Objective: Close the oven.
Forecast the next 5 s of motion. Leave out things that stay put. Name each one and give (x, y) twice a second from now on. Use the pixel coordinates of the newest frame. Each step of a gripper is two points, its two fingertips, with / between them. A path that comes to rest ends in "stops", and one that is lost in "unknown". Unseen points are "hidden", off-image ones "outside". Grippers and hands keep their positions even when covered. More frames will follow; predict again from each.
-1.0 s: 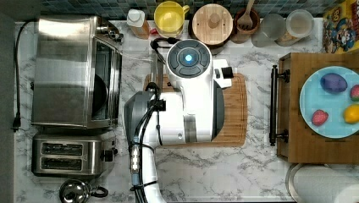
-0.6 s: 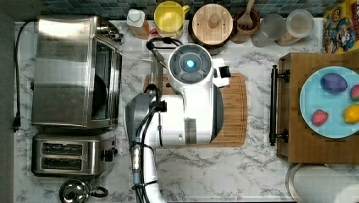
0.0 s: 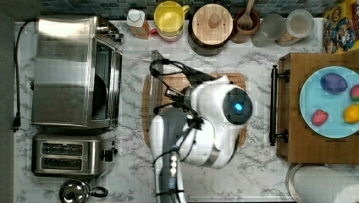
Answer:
glass toaster oven door: (141, 89) (141, 89) (141, 89) (141, 89) (141, 89) (141, 89) (141, 89) (141, 89) (141, 89) (140, 88) (130, 86)
gripper: (181, 98)/(176, 97) (190, 104)/(186, 103) (181, 104)/(177, 103) (164, 104)/(161, 103) (169, 100)/(166, 99) (175, 103)/(172, 101) (168, 103)/(165, 102) (164, 102)/(160, 101) (163, 102)/(160, 101) (161, 103)/(158, 102) (152, 100)/(148, 100)

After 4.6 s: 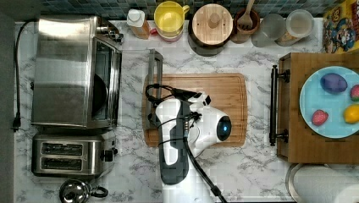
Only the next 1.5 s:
glass toaster oven door: (140, 88) (127, 86) (114, 84) (103, 82)
gripper: (160, 102)/(156, 102) (149, 100)/(144, 100) (120, 96)/(115, 97) (86, 111)/(81, 112)

